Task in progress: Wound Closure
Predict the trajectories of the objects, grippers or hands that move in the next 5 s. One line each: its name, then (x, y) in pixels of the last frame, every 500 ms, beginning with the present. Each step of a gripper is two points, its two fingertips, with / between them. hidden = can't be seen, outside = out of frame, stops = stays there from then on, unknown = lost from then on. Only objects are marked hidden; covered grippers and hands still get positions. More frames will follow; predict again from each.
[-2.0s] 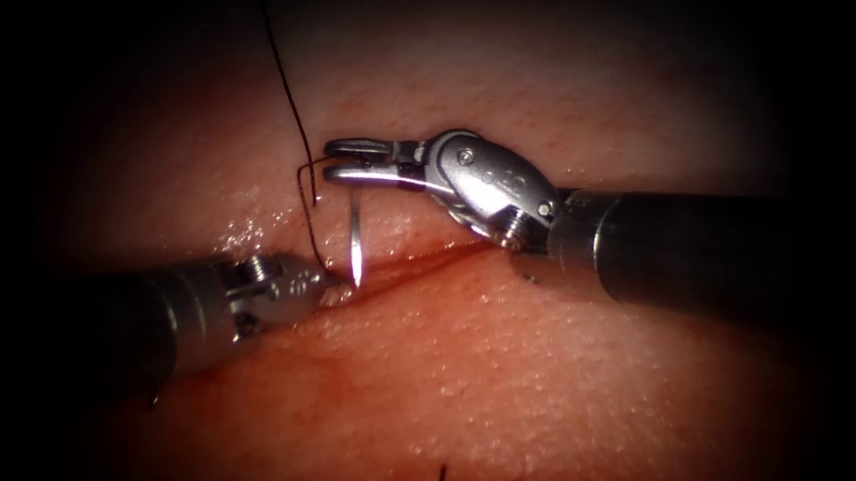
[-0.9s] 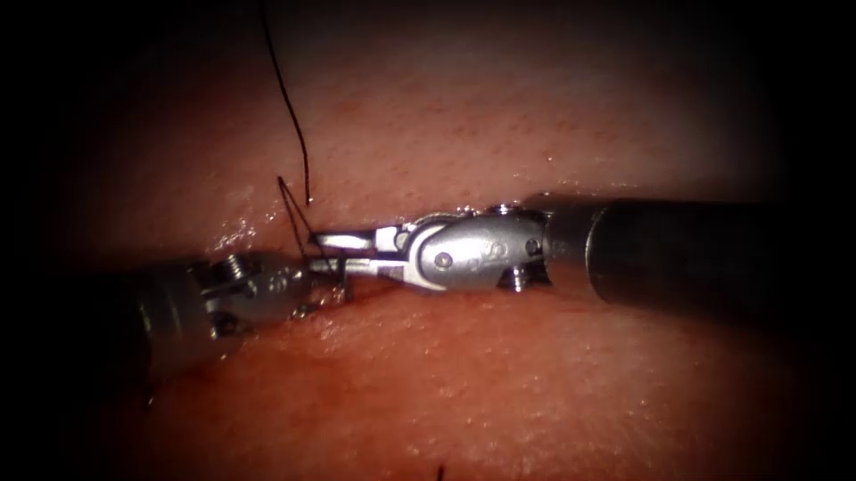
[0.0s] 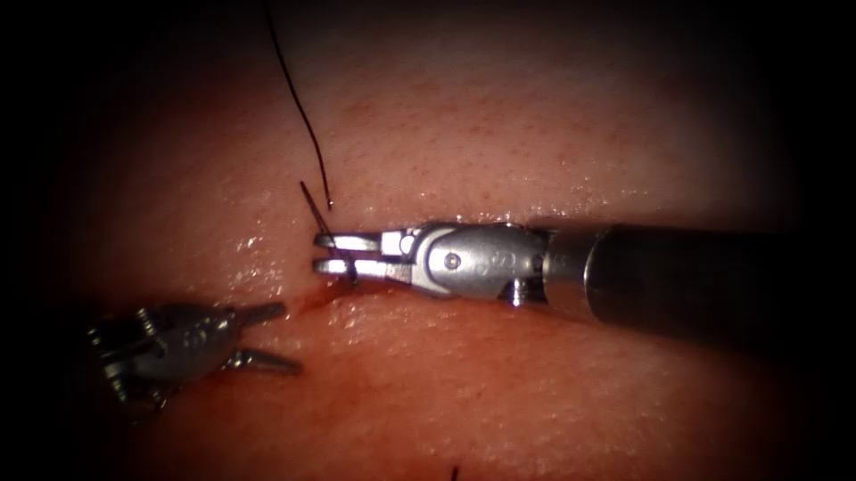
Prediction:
curved suture needle: (352, 278) (358, 265) (363, 255) (360, 259) (360, 258) (364, 253) (367, 251) (372, 256) (371, 258) (369, 273) (364, 293)
black suture thread: (316, 171) (321, 165) (325, 160) (327, 160) (328, 156) (329, 149) (331, 144) (332, 146) (332, 148) (332, 156) (331, 166)
left gripper: (285, 309)/(300, 369) (319, 358)/(335, 411) (349, 400)/(366, 446) (364, 409)/(379, 450) (375, 409)/(388, 445) (384, 401)/(395, 434) (391, 396)/(400, 425) (392, 399)/(400, 426) (392, 400)/(400, 426) (394, 406)/(401, 432) (394, 417)/(399, 440)
right gripper: (314, 240)/(313, 267) (325, 226)/(323, 249) (332, 217)/(329, 238) (326, 231)/(324, 250) (325, 228)/(323, 245) (327, 213)/(325, 228) (330, 204)/(327, 216) (335, 214)/(332, 223) (331, 219)/(329, 226) (331, 235)/(330, 242) (327, 263)/(326, 270)

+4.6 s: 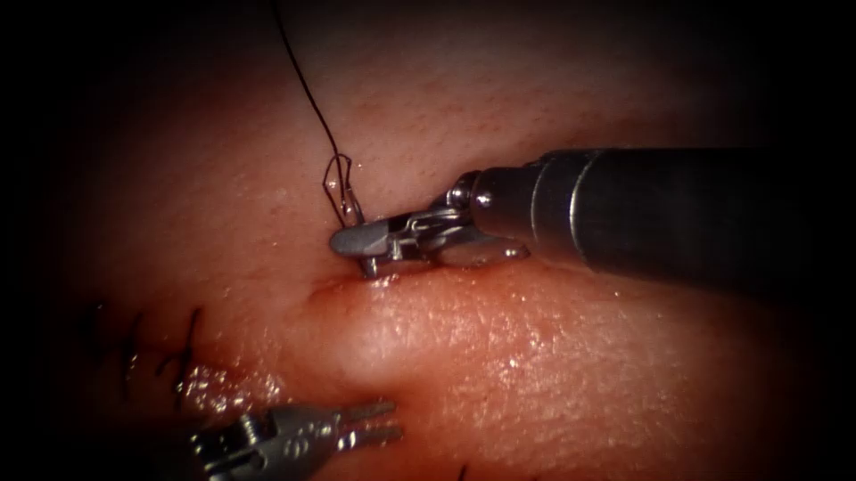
curved suture needle: (369, 277) (363, 297) (357, 318) (354, 327) (354, 312) (356, 285) (358, 281) (368, 282) (357, 307) (362, 322) (362, 299)
black suture thread: (332, 158) (331, 168) (329, 178) (329, 180) (335, 173) (346, 162) (346, 162) (349, 160) (344, 171) (345, 164) (356, 172)
left gripper: (395, 408)/(401, 433) (393, 420)/(399, 441) (392, 432)/(397, 450) (393, 433)/(396, 450) (389, 419)/(393, 437) (383, 405)/(386, 424) (381, 405)/(384, 425) (383, 405)/(385, 426) (380, 406)/(383, 426) (372, 405)/(374, 424) (341, 355)/(344, 412)
right gripper: (332, 239)/(330, 246) (326, 269)/(325, 276) (321, 298)/(319, 306) (316, 307)/(314, 316) (312, 281)/(305, 304) (324, 223)/(307, 269) (336, 191)/(314, 239) (330, 212)/(326, 226) (317, 251)/(314, 259) (325, 262)/(322, 270) (428, 182)/(425, 214)

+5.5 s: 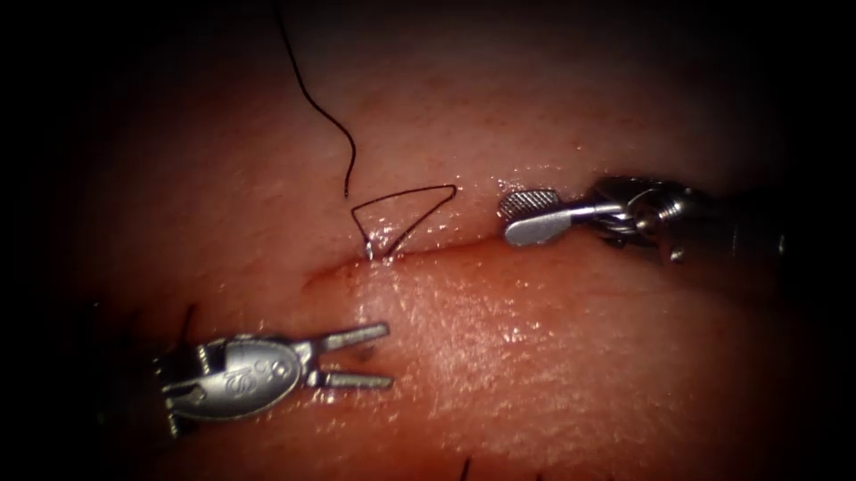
curved suture needle: (369, 302) (373, 315) (348, 347) (320, 338) (281, 344) (242, 349) (218, 362) (230, 392) (267, 426) (194, 399) (124, 313)
black suture thread: (364, 180) (369, 194) (357, 191) (345, 198) (342, 208) (340, 217) (338, 225) (338, 232) (349, 279) (331, 292) (299, 264)
left gripper: (388, 329)/(392, 383) (399, 342)/(399, 367) (380, 339)/(379, 361) (350, 329)/(342, 346) (293, 358)/(288, 385) (235, 388)/(233, 423) (200, 417)/(202, 459) (214, 457)/(215, 479) outside (160, 454)/(162, 479) (111, 369)/(118, 405)
right gripper: (499, 208)/(504, 237) (546, 261)/(555, 306) (424, 329)/(428, 395) (416, 327)/(412, 369) (398, 327)/(394, 371) (380, 327)/(377, 373) (362, 328)/(360, 361) (356, 344)/(355, 356) (396, 451)/(395, 457) (397, 457)/(402, 479) (366, 350)/(378, 425)

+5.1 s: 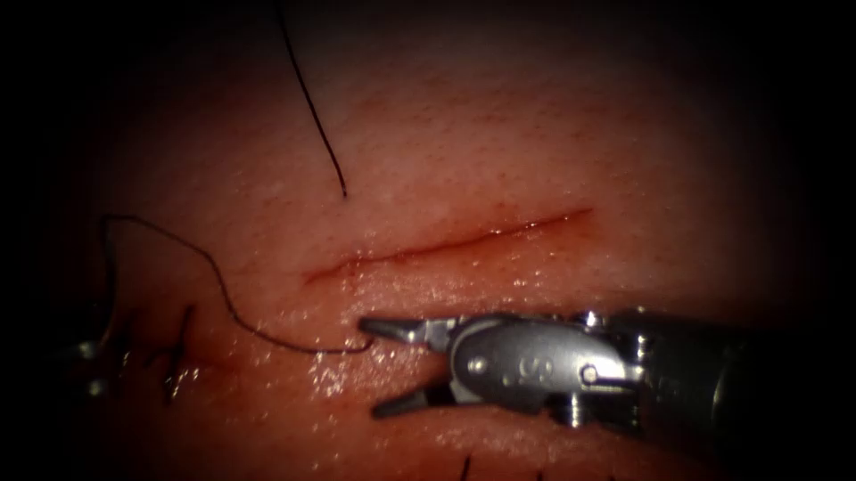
curved suture needle: (111, 294) (112, 287) (142, 309) (172, 331) (97, 265) hidden hidden (66, 213) (97, 225) (76, 221) (55, 206)
black suture thread: (292, 257) (292, 254) (307, 285) (322, 316) (290, 299) (262, 275) (263, 272) (271, 282) (302, 332) (308, 333) (317, 323)
left gripper: (99, 347)/(107, 386) (100, 339)/(108, 377) (137, 364)/(145, 401) (174, 388)/(181, 425) (92, 308)/(102, 343) (17, 231)/(33, 263) (44, 234)/(57, 265) (75, 247)/(88, 279) (115, 259)/(128, 291) (93, 250)/(105, 281) (63, 234)/(76, 265)
right gripper: (358, 325)/(372, 412) (342, 305)/(354, 386) outside outside (384, 401)/(405, 479) (388, 370)/(405, 463) (347, 313)/(360, 385) (352, 349)/(353, 362) outside (490, 478)/(506, 479) (443, 441)/(464, 479)

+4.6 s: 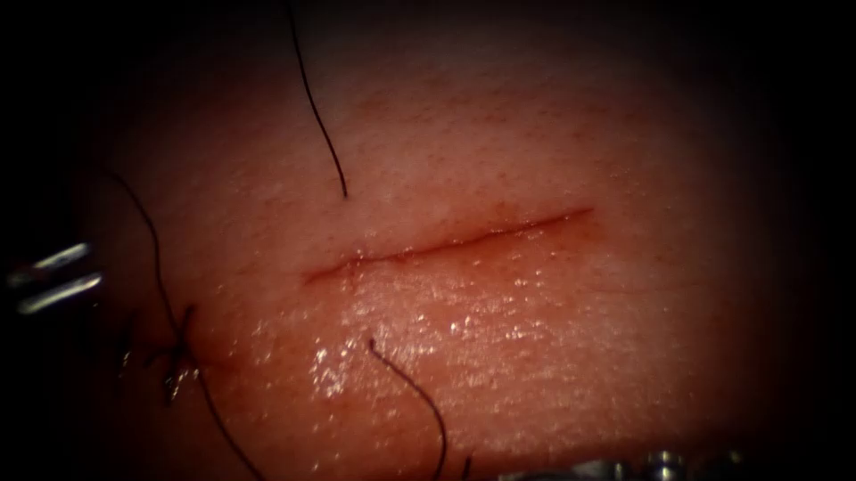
curved suture needle: (72, 220) (55, 206) hidden hidden hidden (102, 183) stops
black suture thread: (309, 333) (305, 323) (255, 319) (253, 315) (253, 313) (273, 332) (281, 339) stops
left gripper: (88, 249)/(100, 279) (63, 234)/(76, 265) outside (40, 195)/(56, 223) (56, 201)/(72, 228) (90, 212)/(103, 238) (103, 216)/(115, 242) stops
right gripper: (490, 478)/(506, 479) (458, 437)/(479, 479) (488, 399)/(509, 466) (364, 324)/(381, 394) (352, 345)/(353, 357) outside outside outside (381, 287)/(411, 369) (350, 306)/(379, 385) (349, 343)/(355, 369)

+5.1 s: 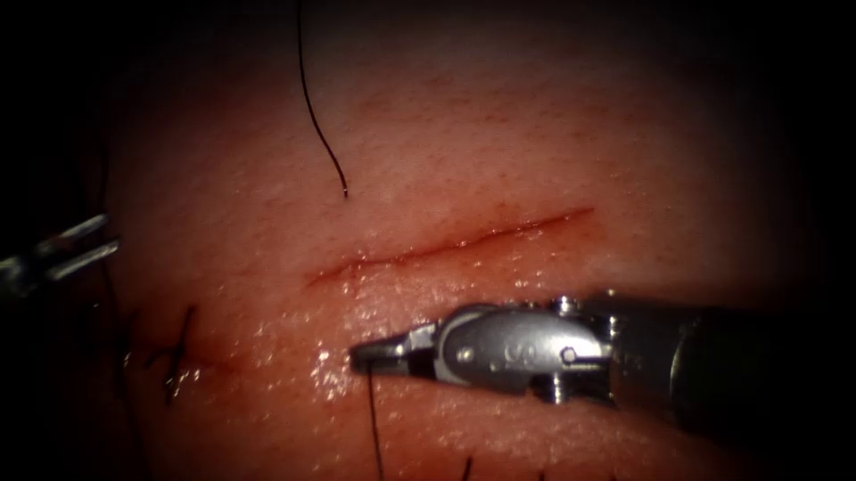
black suture thread: (281, 339) (290, 343) (293, 343) (295, 342) (297, 342) (297, 342) (297, 342) (297, 345) (297, 348) (291, 346) (304, 338)
right gripper: (350, 351)/(352, 363) outside outside outside (454, 388)/(487, 467) (398, 363)/(420, 419) (342, 338)/(353, 371) (369, 410)/(370, 423) outside outside (449, 406)/(492, 479)

